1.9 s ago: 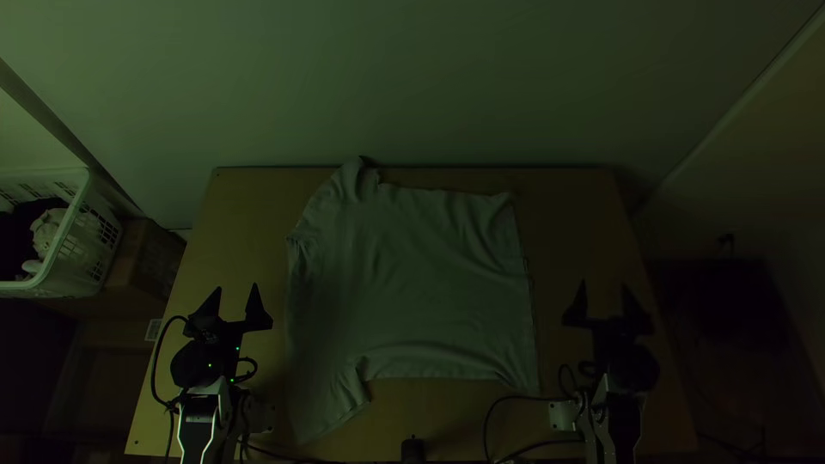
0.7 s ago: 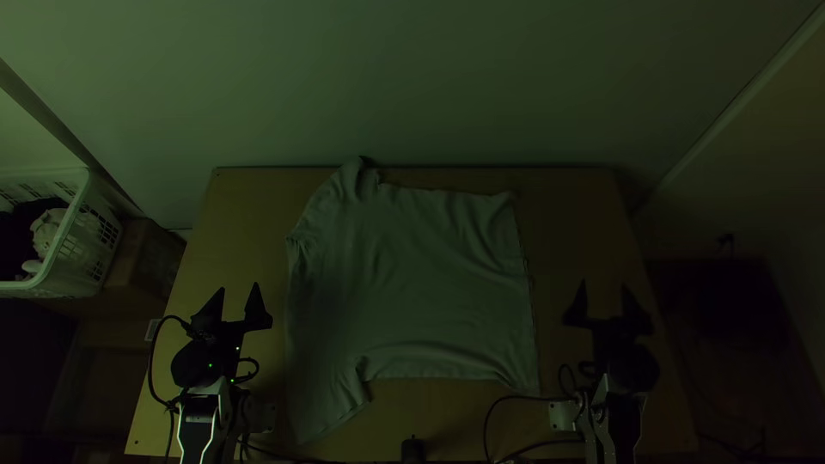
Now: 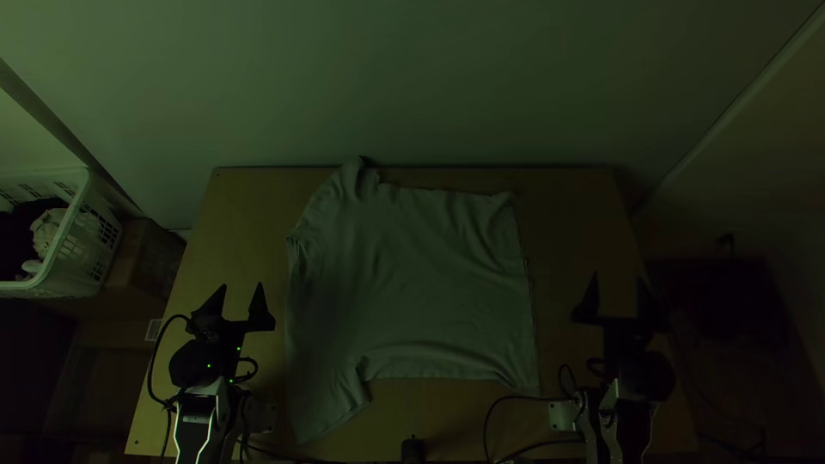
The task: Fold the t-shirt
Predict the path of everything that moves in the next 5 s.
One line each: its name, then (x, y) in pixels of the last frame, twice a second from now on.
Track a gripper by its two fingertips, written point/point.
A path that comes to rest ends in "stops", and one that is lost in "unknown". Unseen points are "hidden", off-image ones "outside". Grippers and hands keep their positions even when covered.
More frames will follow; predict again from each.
robot's left gripper: (225, 285)/(265, 283) (209, 240)/(253, 239) (224, 196)/(267, 197) (241, 166)/(283, 168) (261, 160)/(298, 162) (279, 164)/(313, 166) (285, 168)/(316, 168) (295, 173)/(324, 173) (306, 177)/(335, 178) (308, 179)/(337, 182) (315, 182)/(343, 185)
robot's right gripper: (592, 271)/(637, 276) (602, 227)/(653, 228) (590, 181)/(638, 180) (571, 164)/(614, 165) (549, 159)/(586, 162) (535, 163)/(568, 171) (519, 173)/(549, 182) (509, 182)/(538, 192) (502, 190)/(531, 200) stops

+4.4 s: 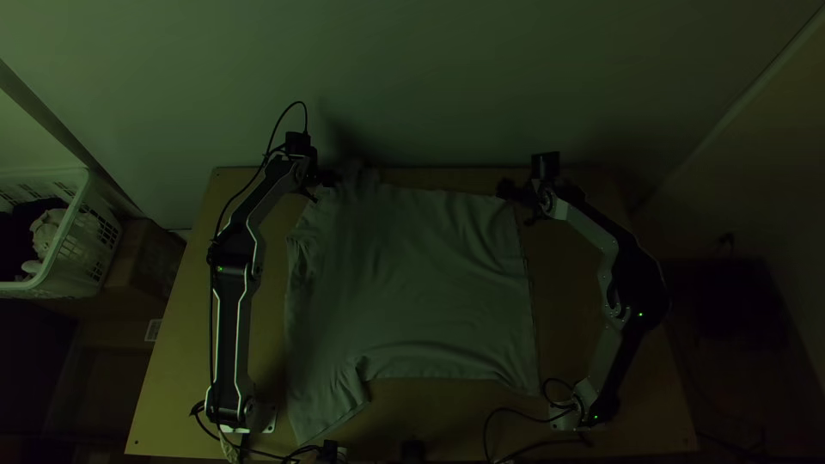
light grey t-shirt: (402, 289) (402, 289) (402, 289) (402, 289) (403, 287) (404, 284) (405, 286) (407, 293) (408, 301) stops
robot's left gripper: (308, 177)/(336, 180) (314, 181)/(342, 185) (316, 179)/(345, 183) (314, 174)/(343, 177) (302, 168)/(332, 170) (292, 162)/(322, 161) (290, 169)/(317, 168) (283, 190)/(315, 188) (289, 213)/(289, 213) (291, 247)/(291, 247) (275, 261)/(308, 262)
robot's right gripper: (502, 188)/(530, 198) (502, 190)/(530, 200) (499, 185)/(527, 195) (491, 192)/(519, 201) (492, 184)/(521, 193) (499, 171)/(528, 181) (502, 186)/(531, 194) (505, 195)/(536, 201) (506, 217)/(539, 220) (507, 240)/(541, 241) (513, 239)/(547, 241)

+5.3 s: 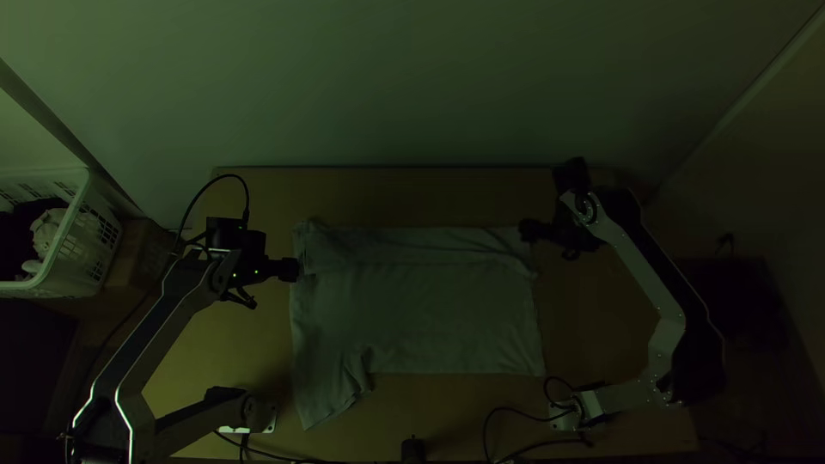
light grey t-shirt: (409, 307) (409, 307) (409, 307) (409, 307) (409, 307) (409, 307) (409, 305) (410, 299) (411, 285) (411, 272) (413, 266)
robot's left gripper: (267, 263)/(301, 266) (254, 305)/(290, 313) (260, 356)/(295, 368) (271, 368)/(304, 383) (275, 376)/(307, 395) (282, 374)/(313, 394) (290, 356)/(322, 372) (285, 349)/(318, 364) (271, 320)/(306, 330) (282, 286)/(288, 287) (283, 260)/(312, 264)
robot's right gripper: (527, 238)/(565, 243) (537, 269)/(577, 277) (528, 316)/(568, 318) (525, 318)/(565, 321) (521, 326)/(559, 328) (519, 338)/(557, 339) (517, 364)/(553, 362) (510, 370)/(546, 363) (512, 343)/(548, 338) (518, 298)/(554, 297) (514, 274)/(548, 276)

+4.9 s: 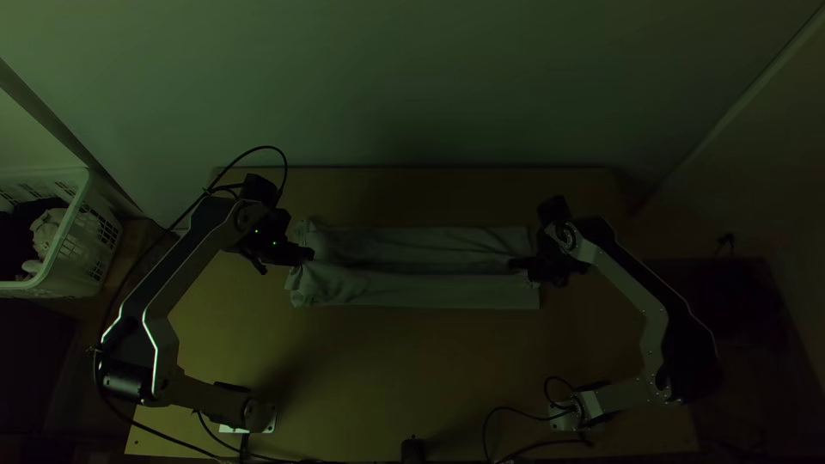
light grey t-shirt: (412, 267) (414, 260) (415, 260) (415, 260) (415, 260) (415, 260) (416, 260) (416, 260) (392, 260) (351, 259) (309, 258)
robot's left gripper: (292, 263)/(297, 264) (298, 247)/(298, 247) (292, 235)/(322, 229) (287, 243)/(309, 232) (276, 254)/(294, 247) (287, 259)/(300, 252) (322, 253)/(339, 248) (325, 254)/(350, 255) (297, 265)/(324, 264) (224, 260)/(254, 255) (215, 240)/(248, 237)
robot's right gripper: (514, 278)/(548, 279) (515, 252)/(548, 254) (513, 226)/(545, 229) (550, 188)/(585, 196) (554, 178)/(590, 186) (541, 183)/(578, 189) (537, 182)/(574, 188) (539, 185)/(576, 191) (539, 192)/(576, 198) (551, 191)/(587, 198) (562, 194)/(600, 202)

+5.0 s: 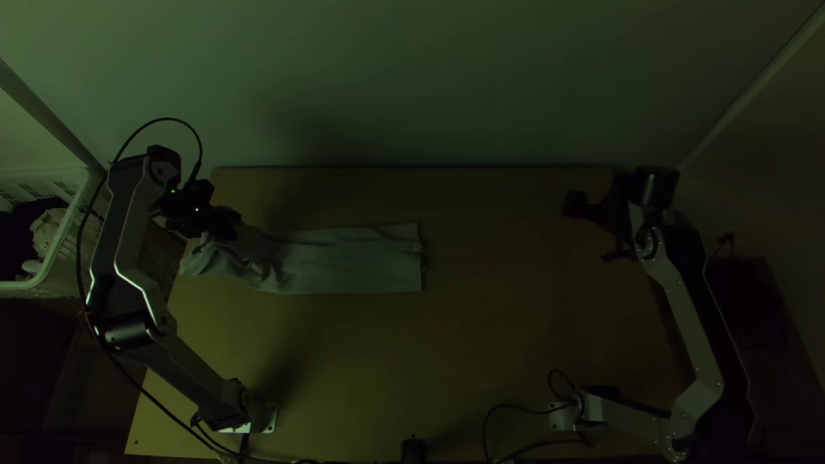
light grey t-shirt: (309, 258) (328, 258) (347, 258) (366, 258) stops
robot's left gripper: (215, 240)/(248, 237) (278, 237)/(312, 240) (332, 237)/(366, 243) (377, 236)/(410, 242) (371, 205)/(404, 208) (309, 161)/(345, 165) (233, 174)/(276, 180) (161, 238)/(212, 237) (199, 274)/(242, 271) (214, 282)/(255, 280) (214, 282)/(255, 280)
robot's right gripper: (562, 194)/(600, 202) (573, 200)/(611, 209) (580, 214)/(619, 224) (578, 229)/(615, 239) (575, 227)/(614, 235) (604, 190)/(650, 195) (639, 212)/(696, 215) (634, 272)/(688, 277) (599, 270)/(643, 277) (575, 279)/(613, 285) (575, 279)/(613, 285)

